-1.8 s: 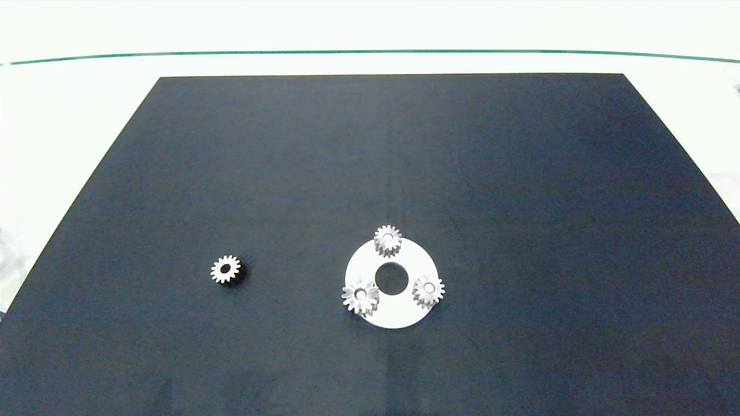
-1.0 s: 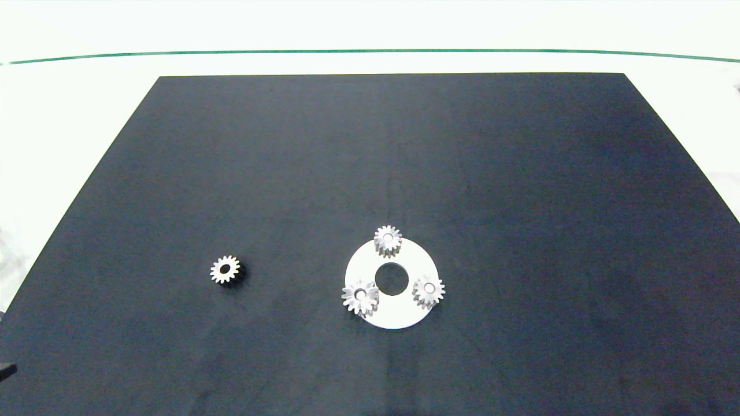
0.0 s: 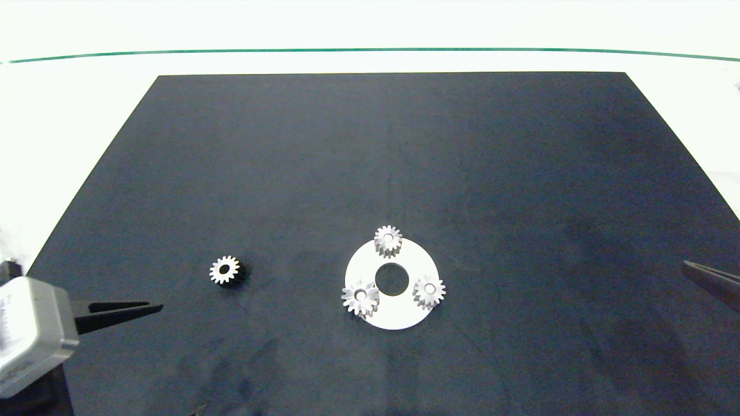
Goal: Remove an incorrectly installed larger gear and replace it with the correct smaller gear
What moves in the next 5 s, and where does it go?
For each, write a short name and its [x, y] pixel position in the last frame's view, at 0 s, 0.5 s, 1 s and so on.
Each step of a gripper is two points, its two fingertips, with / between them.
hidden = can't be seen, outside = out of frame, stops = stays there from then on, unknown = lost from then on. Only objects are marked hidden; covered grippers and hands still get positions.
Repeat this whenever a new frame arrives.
robot's left gripper: [161, 305]/[203, 399] [239, 273]/[281, 355] [286, 278]/[327, 351] [333, 266]/[378, 332] [343, 265]/[386, 326] [344, 266]/[386, 324] [347, 271]/[382, 320] [351, 278]/[379, 317] [355, 282]/[377, 312] [358, 288]/[374, 309] [361, 292]/[371, 306]
robot's right gripper: [689, 262]/outside [686, 266]/outside [686, 274]/outside stops

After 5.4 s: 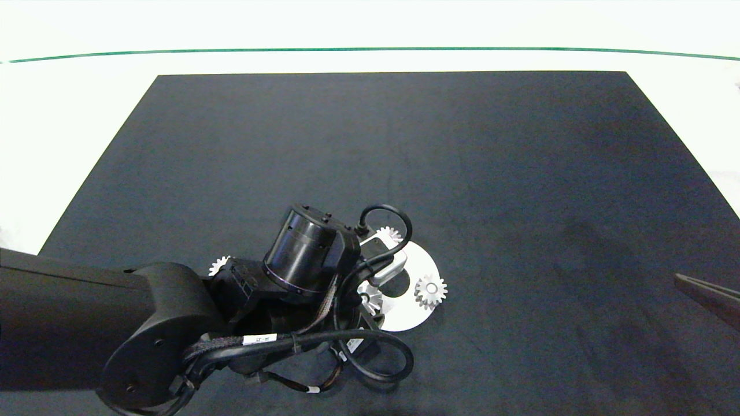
larger silver gear: [365, 299] [363, 288] [349, 272] [329, 220] [319, 220] [310, 224] [303, 228] stops
robot's left gripper: [362, 289]/[372, 304] [359, 281]/[369, 296] [341, 261]/[352, 275] [321, 212]/[334, 223] [317, 214]/[328, 224] [294, 208]/[320, 229] [279, 206]/[321, 241] [234, 215]/[280, 252] [187, 224]/[239, 254] [172, 239]/[226, 266] [179, 249]/[233, 271]
robot's right gripper: [680, 275]/outside [679, 274]/outside [714, 216]/outside [681, 275]/outside [679, 275]/outside [678, 275]/outside [678, 276]/outside [678, 276]/outside [682, 277]/outside [680, 282]/outside [678, 285]/outside

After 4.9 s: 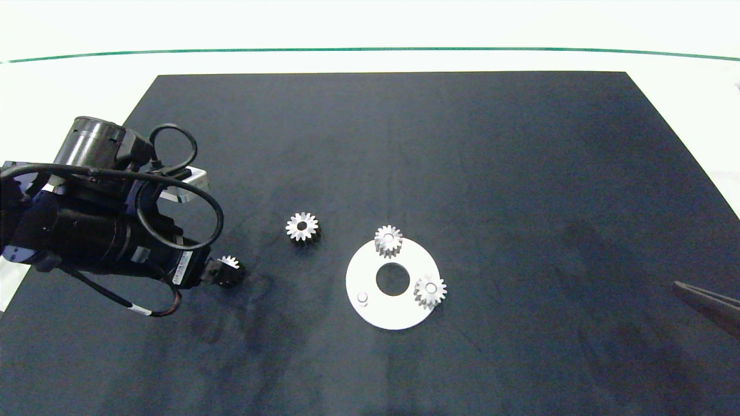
smaller silver gear: [227, 270] [227, 270] [227, 270] [227, 270] [227, 270] [227, 269] [225, 268] [223, 267] [220, 262] [248, 270] [292, 287]
robot's left gripper: [177, 249]/[232, 271] [185, 254]/[238, 276] [188, 257]/[240, 278] [195, 261]/[238, 279] [202, 263]/[237, 278] [208, 266]/[234, 277] [212, 268]/[230, 277] [216, 271]/[226, 275] [211, 265]/[221, 270] [238, 265]/[249, 273] [289, 292]/[300, 304]

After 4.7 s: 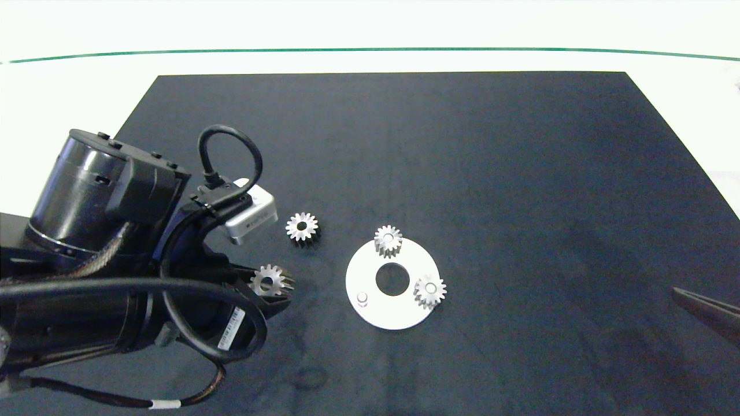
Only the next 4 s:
smaller silver gear: [271, 282] [310, 291] [349, 300] [356, 294] [358, 294] stops
robot's left gripper: [265, 280]/[276, 290] [314, 301]/[325, 314] [353, 299]/[363, 312] [348, 288]/[357, 299] [349, 289]/[358, 300] [353, 290]/[362, 300] [354, 291]/[363, 302] [339, 271]/[385, 325] [314, 262]/[365, 317]
robot's right gripper: [678, 289]/outside [697, 294]/outside [713, 297]/outside [708, 303]/outside [706, 308]/outside [704, 310]/outside [700, 316]/outside stops

